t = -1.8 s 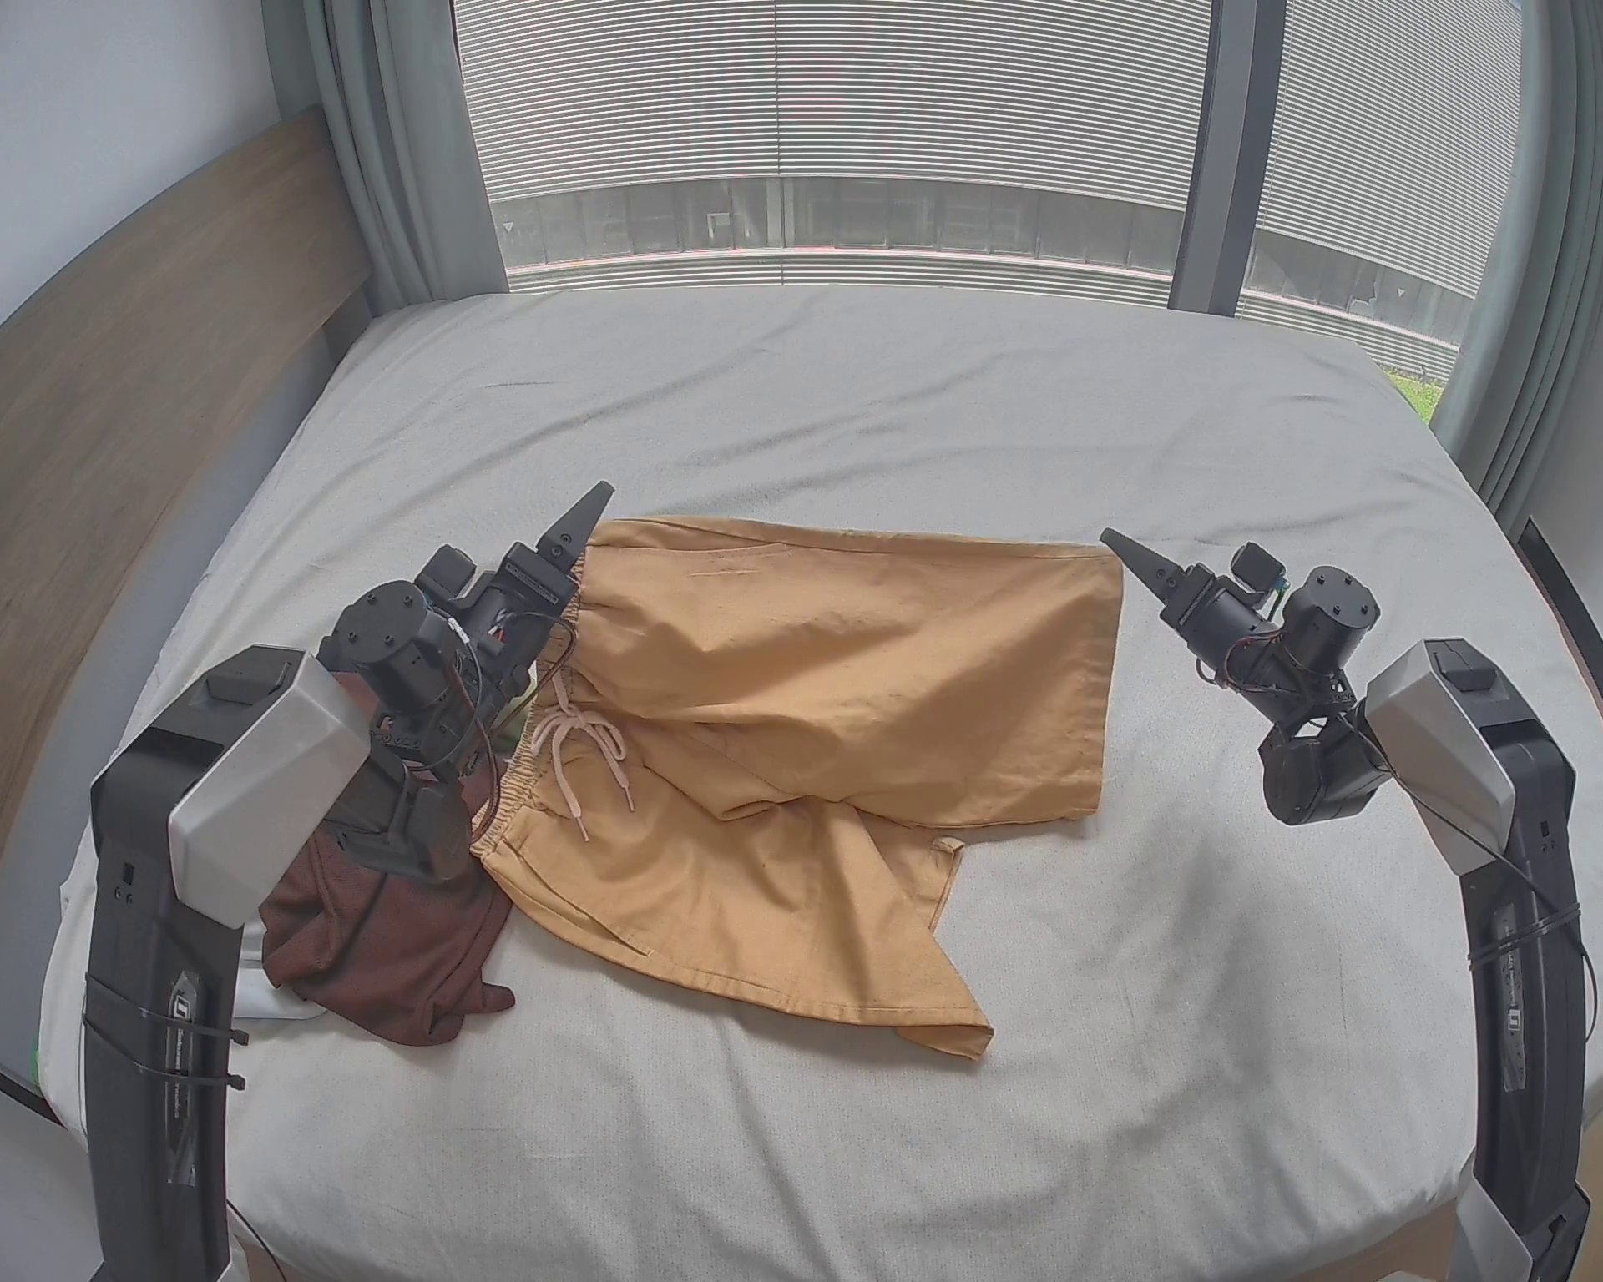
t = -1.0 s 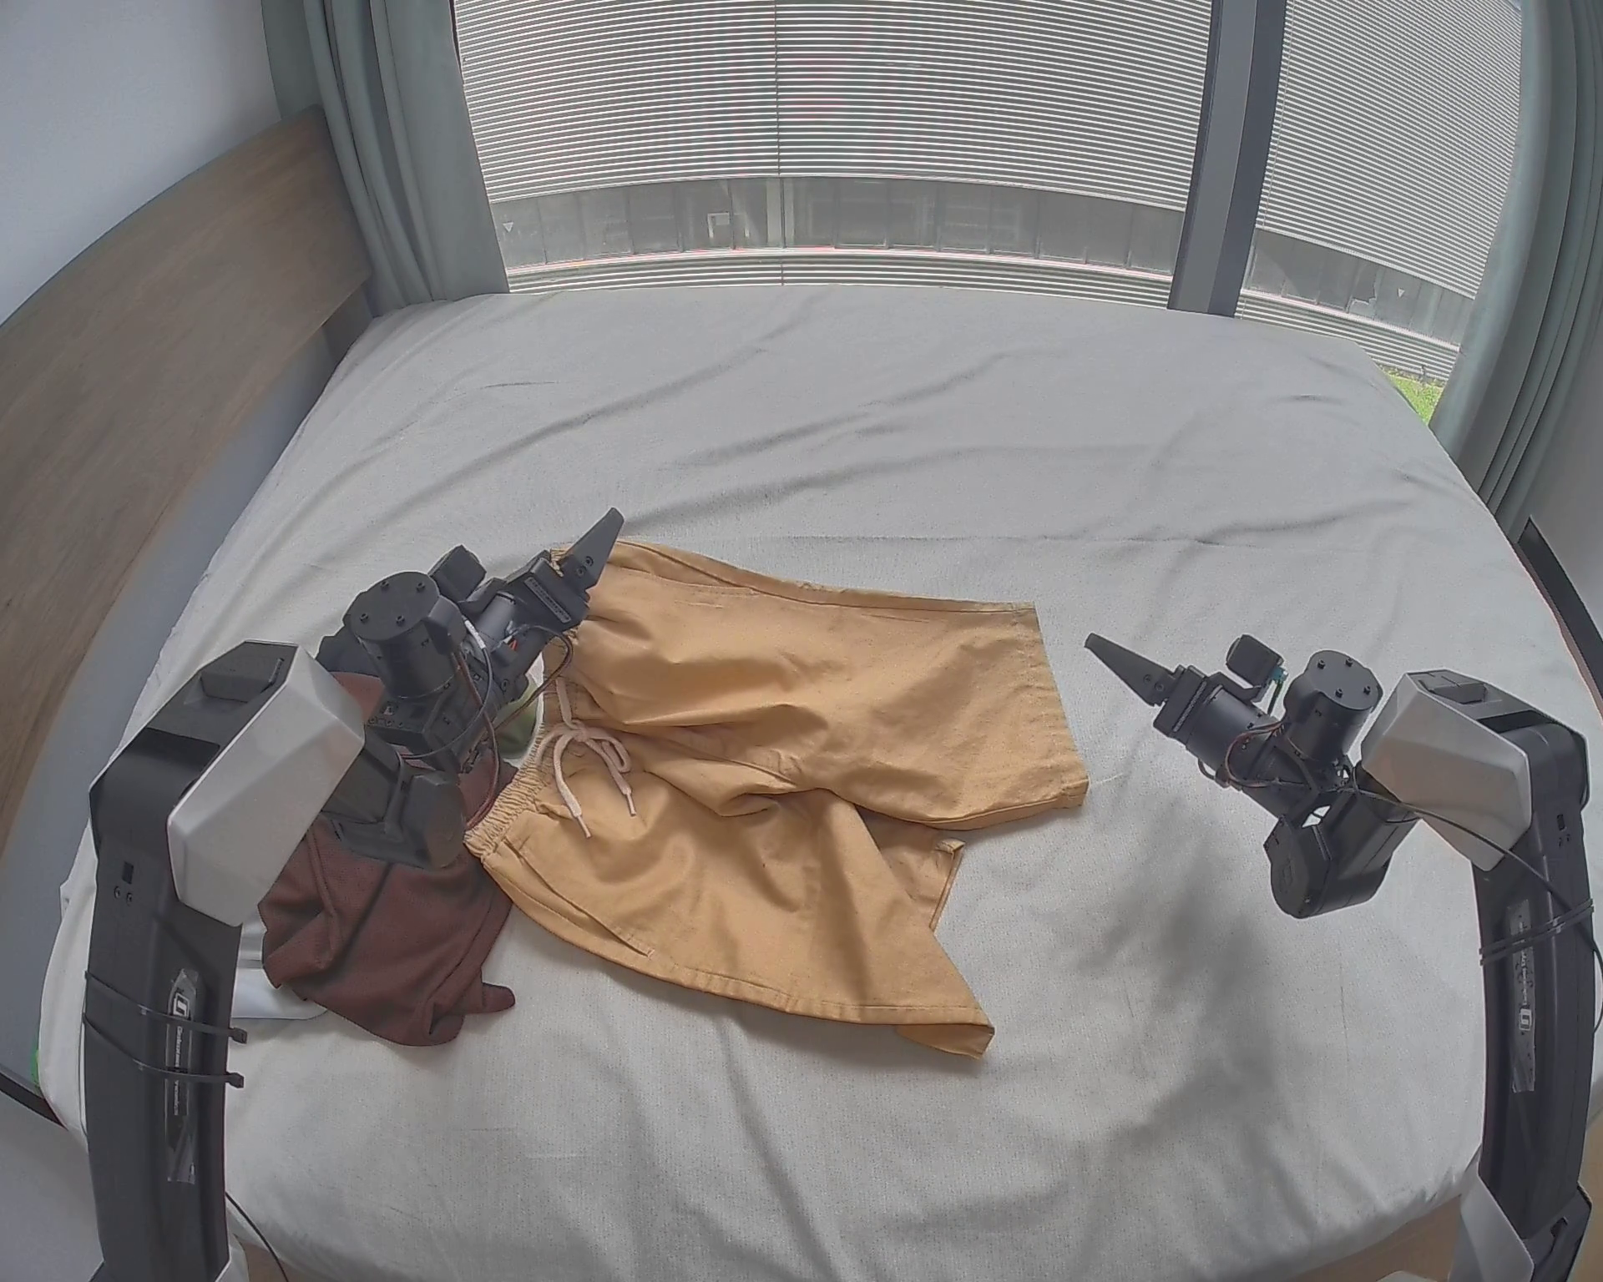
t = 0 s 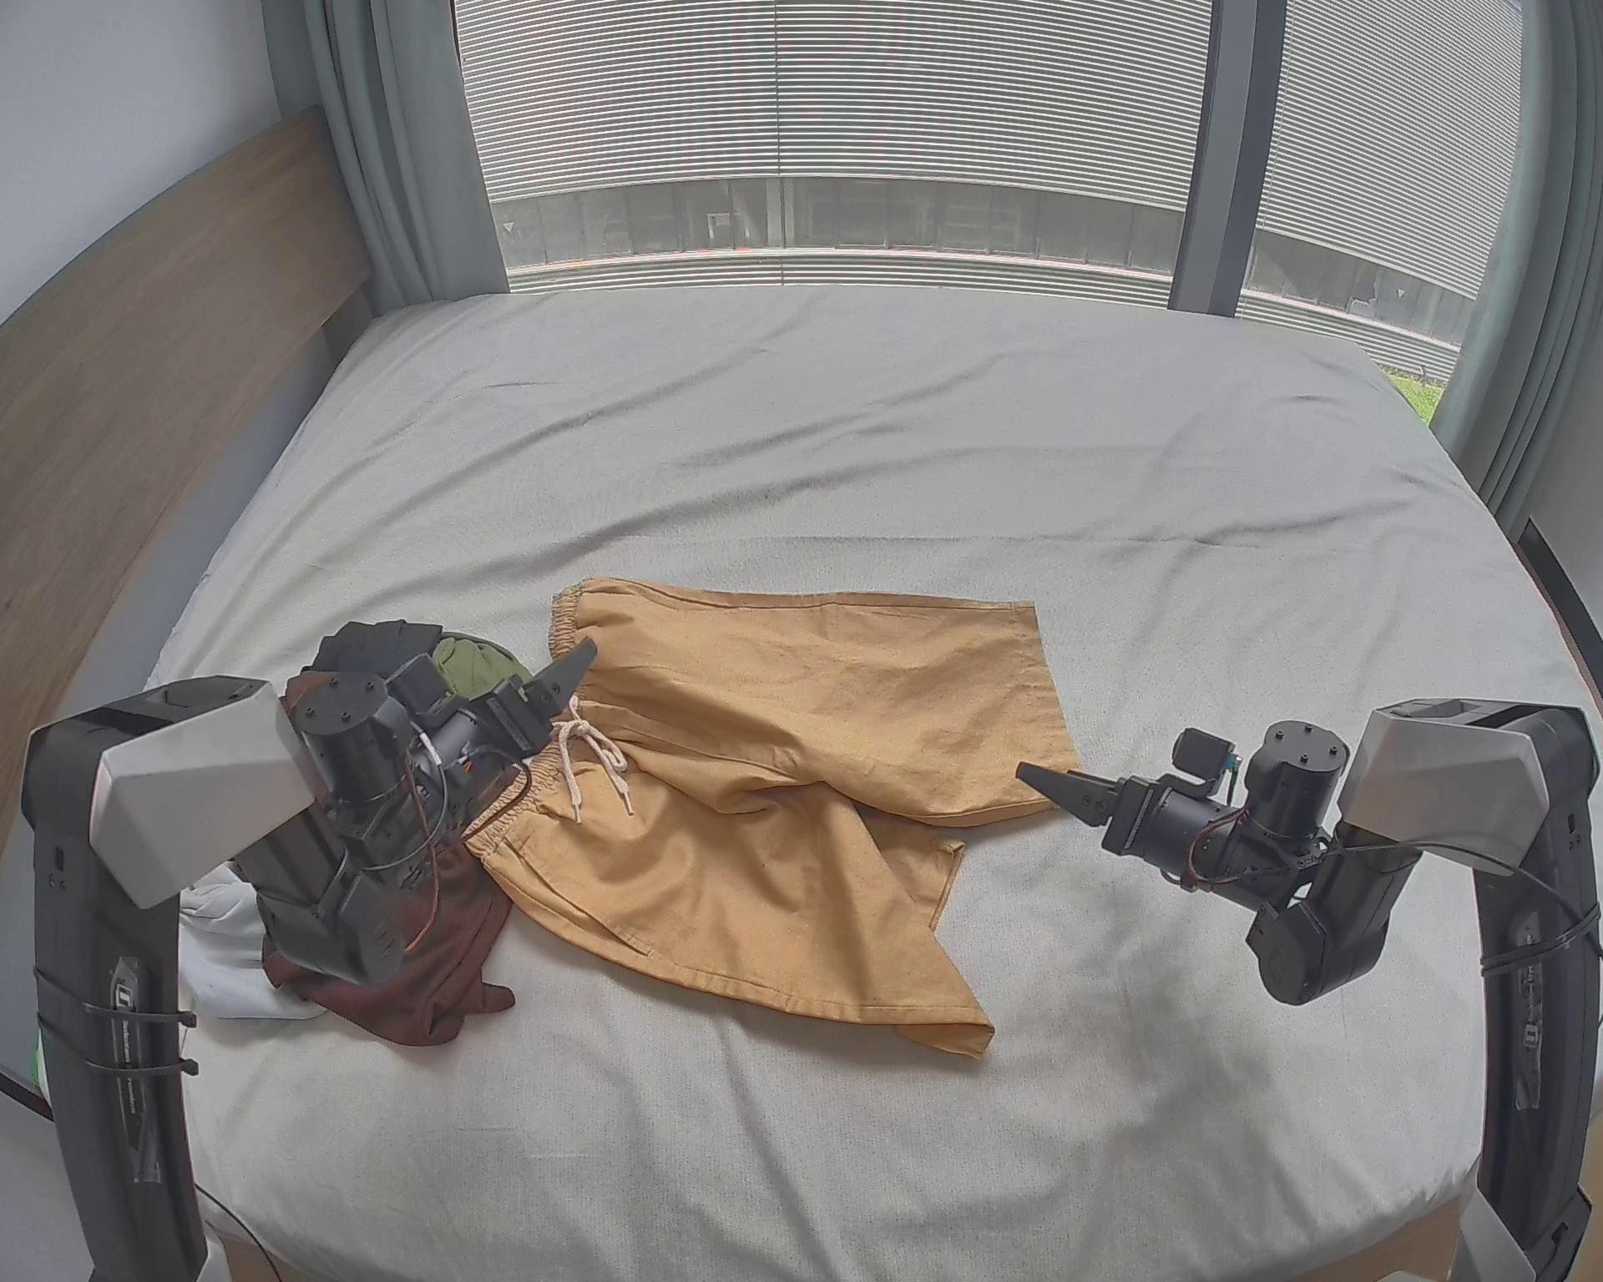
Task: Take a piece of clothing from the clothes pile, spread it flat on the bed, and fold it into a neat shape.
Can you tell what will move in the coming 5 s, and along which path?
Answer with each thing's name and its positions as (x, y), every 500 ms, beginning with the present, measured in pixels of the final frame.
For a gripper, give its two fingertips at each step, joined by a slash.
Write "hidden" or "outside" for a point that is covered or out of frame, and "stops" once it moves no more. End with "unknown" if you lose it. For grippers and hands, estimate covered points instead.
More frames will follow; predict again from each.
robot's left gripper: (518, 672)/(588, 641) (531, 712)/(600, 686) (532, 721)/(604, 699) (531, 724)/(610, 716) (535, 725)/(615, 718) (540, 736)/(619, 729) (540, 742)/(620, 735) (538, 748)/(618, 741) (523, 746)/(600, 737) (480, 776)/(556, 762) (457, 809)/(528, 790)
robot's right gripper: (1026, 762)/(1074, 769) (961, 818)/(1015, 822) (923, 855)/(979, 857) (912, 848)/(970, 852) (916, 856)/(935, 858) (952, 858)/(955, 858) (1053, 787)/(1056, 788) (1071, 780)/(1073, 782) (1079, 789)/(1095, 795) (1081, 774)/(1139, 789) (1089, 764)/(1146, 777)

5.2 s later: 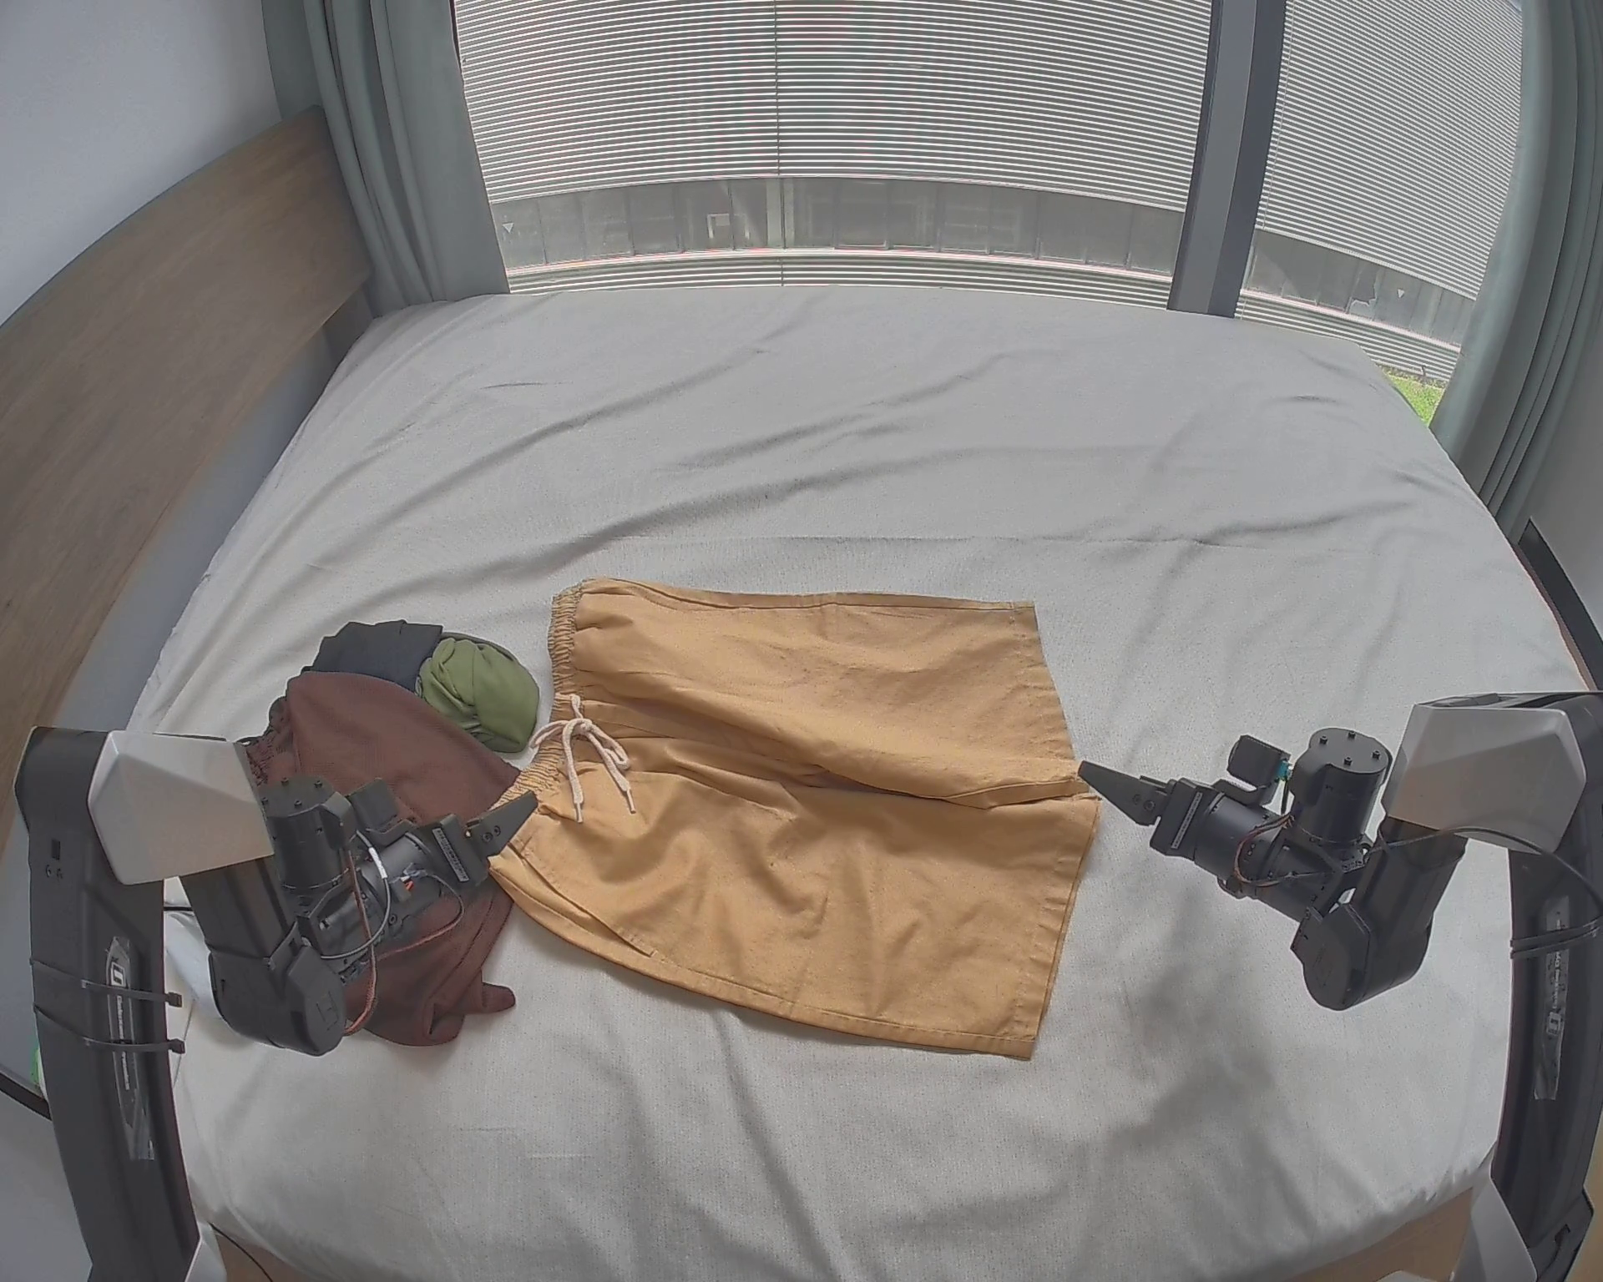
robot's left gripper: (458, 816)/(529, 796) (464, 836)/(533, 816) (473, 837)/(540, 813) (501, 826)/(506, 824) stops
robot's right gripper: (1087, 763)/(1144, 776) (1081, 767)/(1139, 780) (1077, 773)/(1136, 783) (1072, 799)/(1133, 805) (1017, 930)/(1084, 927) (991, 1016)/(1061, 1010) (969, 1028)/(1039, 1024) (959, 1024)/(1028, 1022) (958, 1038)/(1027, 1039) (956, 1024)/(1023, 1028) (979, 1022)/(1005, 1024)

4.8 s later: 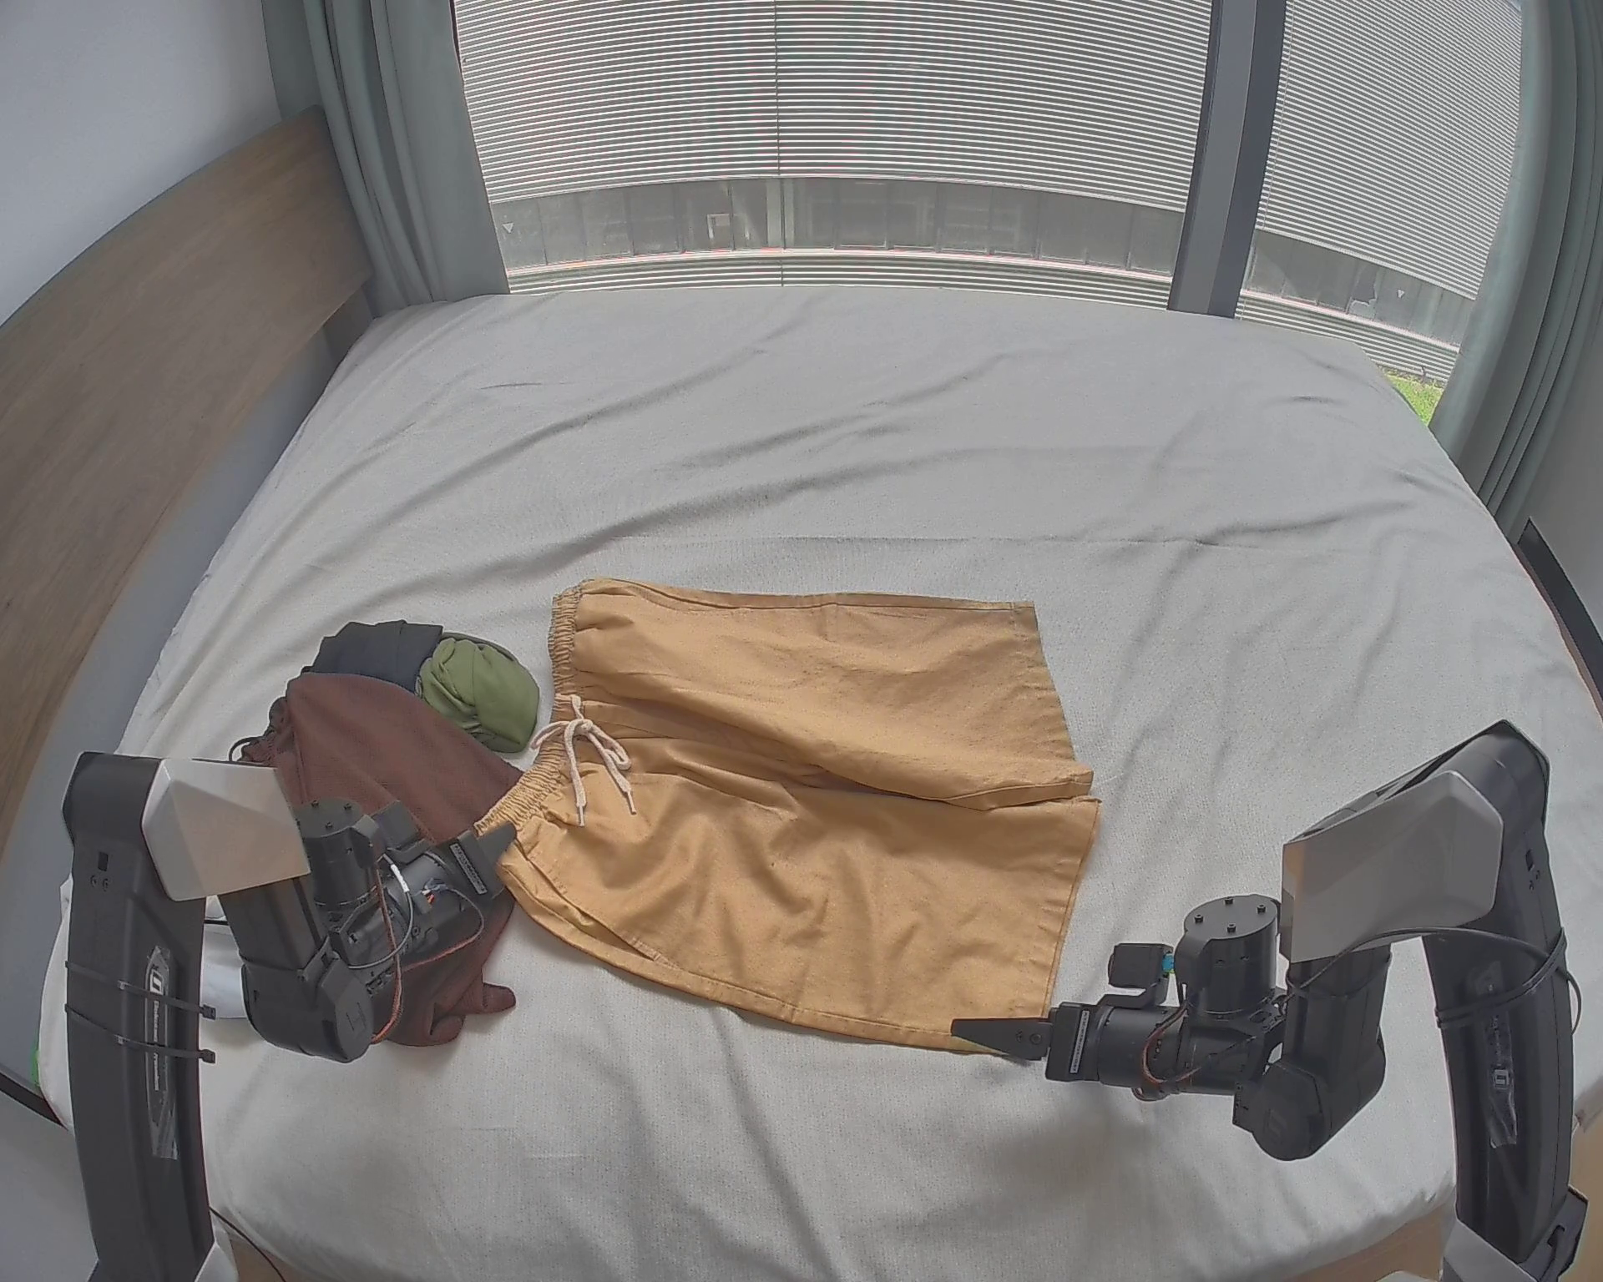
tan drawstring shorts: (799, 804) (799, 804) (799, 804) (799, 804) (799, 806) (815, 826) (826, 849) (834, 871) (837, 881) (839, 891) (839, 896)
robot's left gripper: (507, 829)/(512, 827) (507, 829)/(512, 827) (507, 829)/(512, 827) (507, 830)/(512, 827) (507, 831)/(512, 829) (520, 873)/(526, 871) (520, 946)/(527, 945) (514, 985)/(521, 985) (514, 1012)/(521, 1013) (513, 1049)/(519, 1050) (520, 1059)/(527, 1060)
robot's right gripper: (956, 1020)/(1022, 1024) (993, 1024)/(996, 1025) (991, 1018)/(1007, 1019) (970, 1008)/(1034, 1015) (1003, 1013)/(1006, 1013) (1065, 1036)/(1068, 1037) (1104, 1065)/(1108, 1065) (1114, 1087)/(1118, 1087) (1125, 1097)/(1129, 1097) (1129, 1109)/(1133, 1108) (1131, 1090)/(1135, 1089)

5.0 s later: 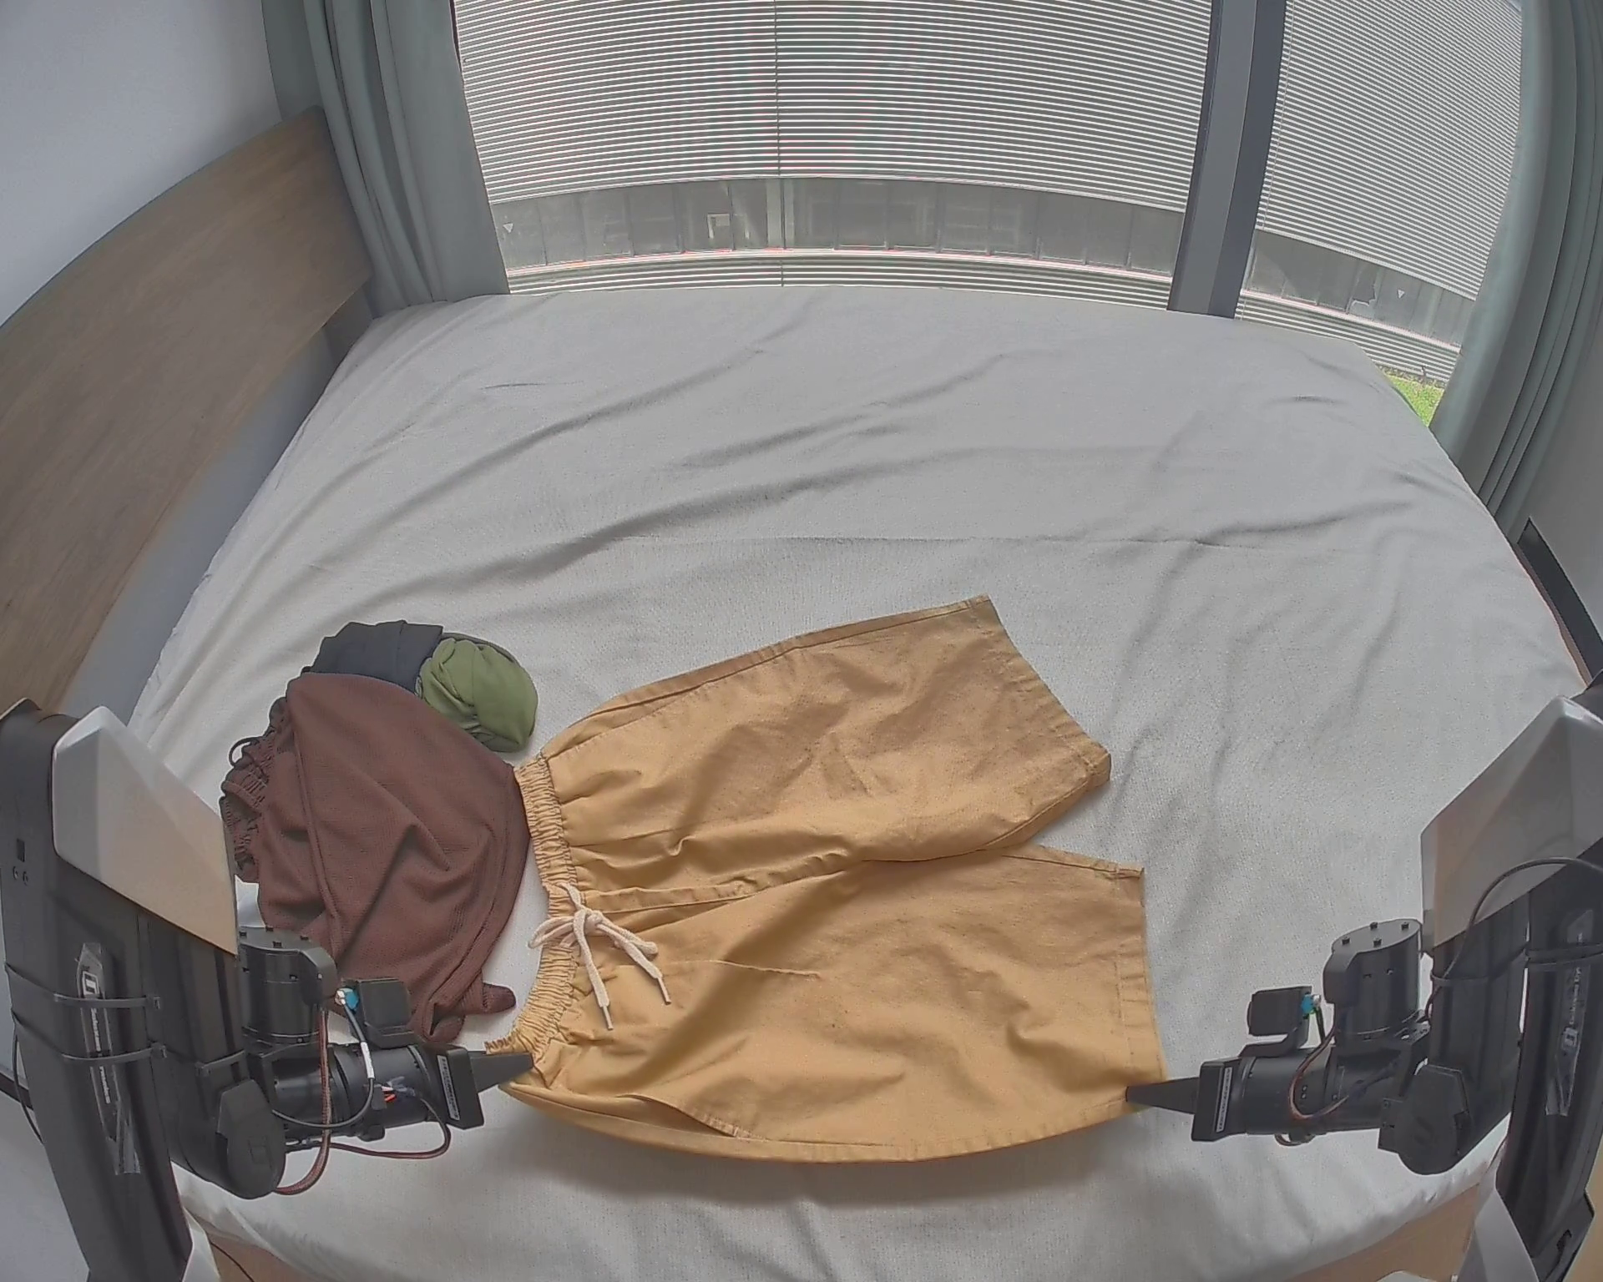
tan drawstring shorts: (839, 896) (836, 851) (833, 818) (834, 802) (838, 791) (838, 782) (836, 771) (832, 761) stops
robot's left gripper: (520, 1059)/(527, 1060) (513, 965)/(519, 966) (508, 879)/(515, 879) (510, 880)/(517, 880) (509, 867)/(516, 866) (504, 846)/(511, 845) (495, 818)/(501, 815) (494, 817)/(501, 814) (493, 792)/(498, 788) stops
robot's right gripper: (1131, 1090)/(1135, 1089) (1159, 968)/(1162, 968) (1153, 895)/(1156, 895) (1162, 815)/(1165, 815) (1163, 729)/(1166, 730) (1153, 689)/(1156, 690) (1136, 627)/(1138, 628) (1112, 571)/(1116, 573) (1093, 566)/(1096, 567) (1060, 550)/(1063, 552) (1042, 565)/(1046, 567)

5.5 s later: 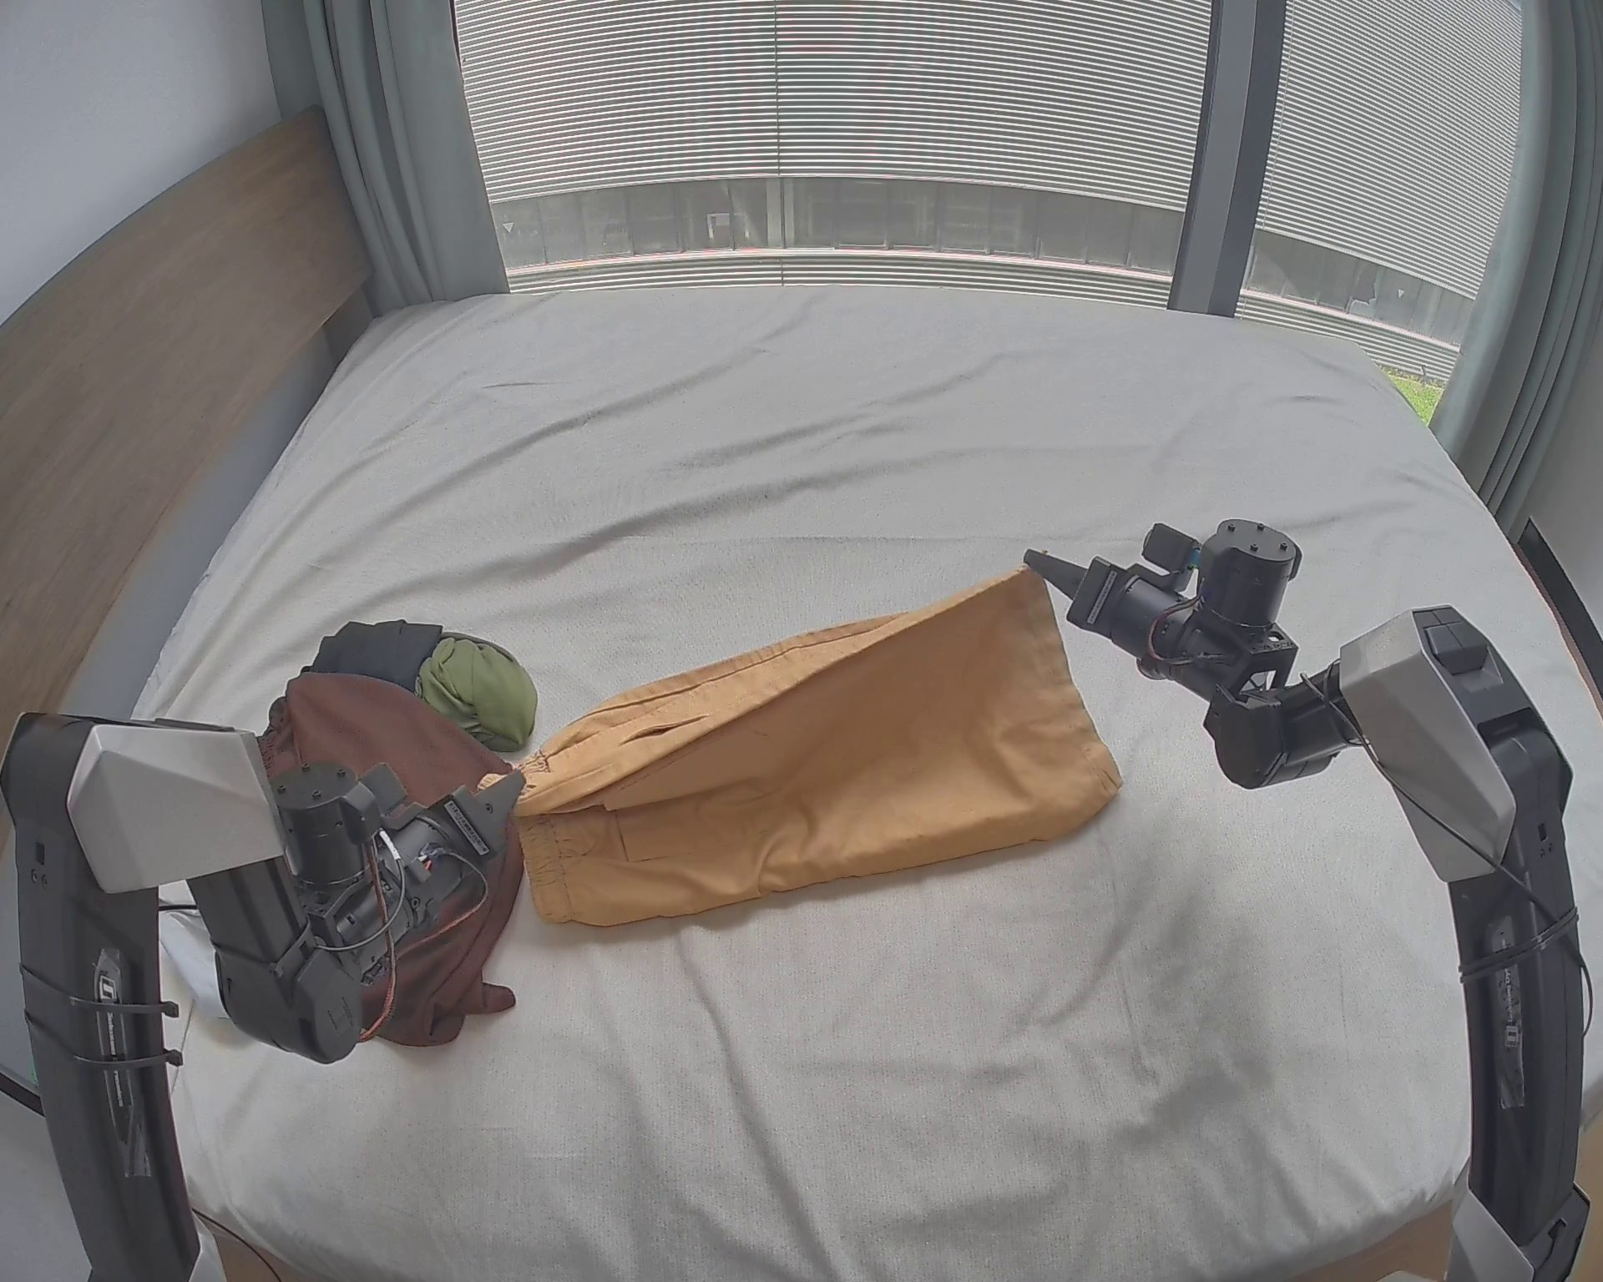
robot's left gripper: (490, 795)/(517, 778) (459, 792)/(529, 748) (472, 787)/(544, 744) (530, 816)/(609, 779) (537, 832)/(618, 798) (520, 832)/(612, 821) (499, 831)/(592, 824) (499, 829)/(592, 822) (493, 826)/(586, 819) stops
robot's right gripper: (1033, 553)/(1045, 558) (1013, 538)/(1071, 560) (1029, 652)/(1090, 675) (1033, 704)/(1093, 727) (1009, 767)/(1071, 787) (1002, 800)/(1065, 820) (996, 820)/(1058, 841) (975, 822)/(1037, 843) (935, 789)/(1001, 808) (909, 777)/(976, 798) (910, 793)/(975, 812)

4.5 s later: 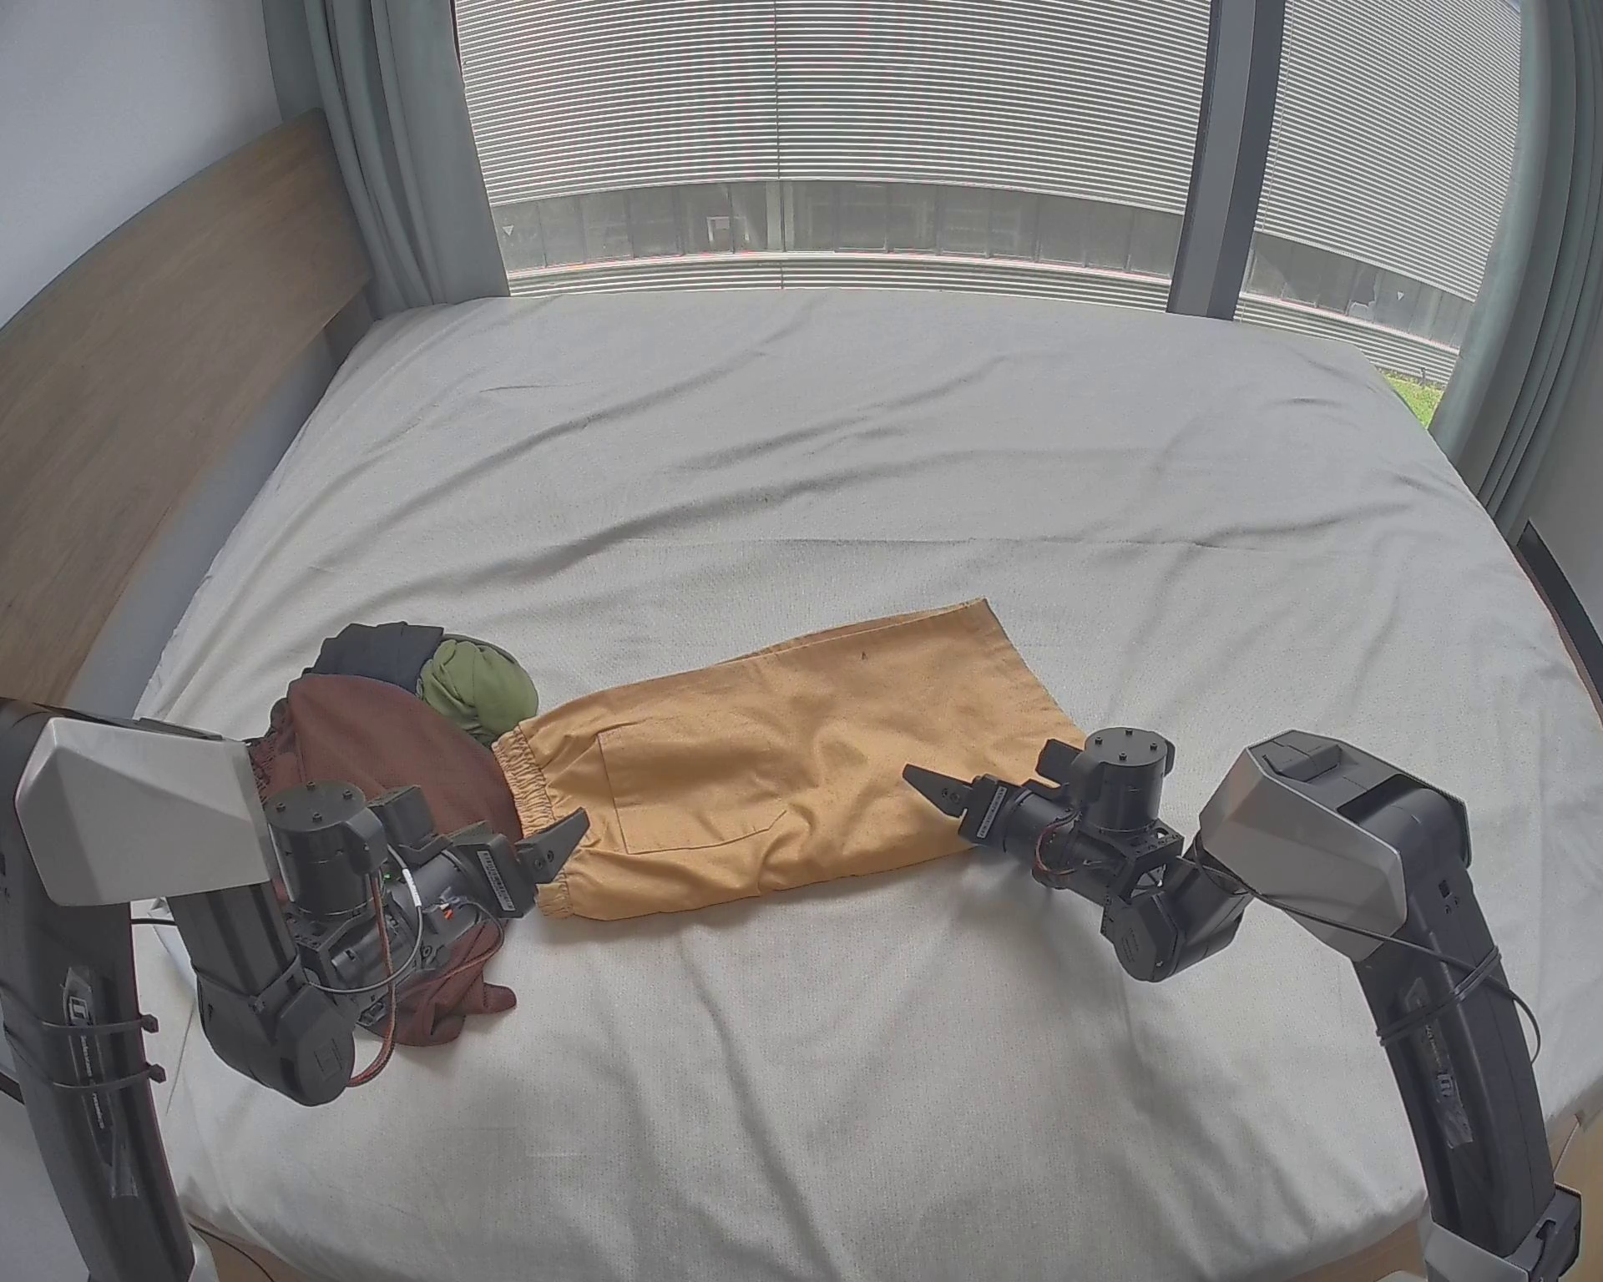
tan drawstring shorts: (811, 764) (811, 764) (813, 767) (824, 781) (855, 816) (896, 864) (912, 887) stops
robot's left gripper: (488, 824)/(581, 815) (489, 825)/(581, 816) (489, 825)/(580, 812) (489, 824)/(580, 811) (489, 824)/(579, 810) (489, 825)/(578, 810) (489, 827)/(579, 812) (493, 835)/(582, 821) (509, 868)/(593, 846) (527, 899)/(609, 877) (581, 949)/(657, 913)
robot's right gripper: (909, 777)/(976, 798) (910, 793)/(975, 812) (933, 799)/(970, 810) (956, 818)/(960, 820) (993, 868)/(997, 869) (1048, 930)/(1052, 930) (1050, 971)/(1076, 971) (1021, 1061)/(1100, 1049) (992, 1000)/(1071, 982) (958, 904)/(1032, 897) (978, 890)/(1048, 886)

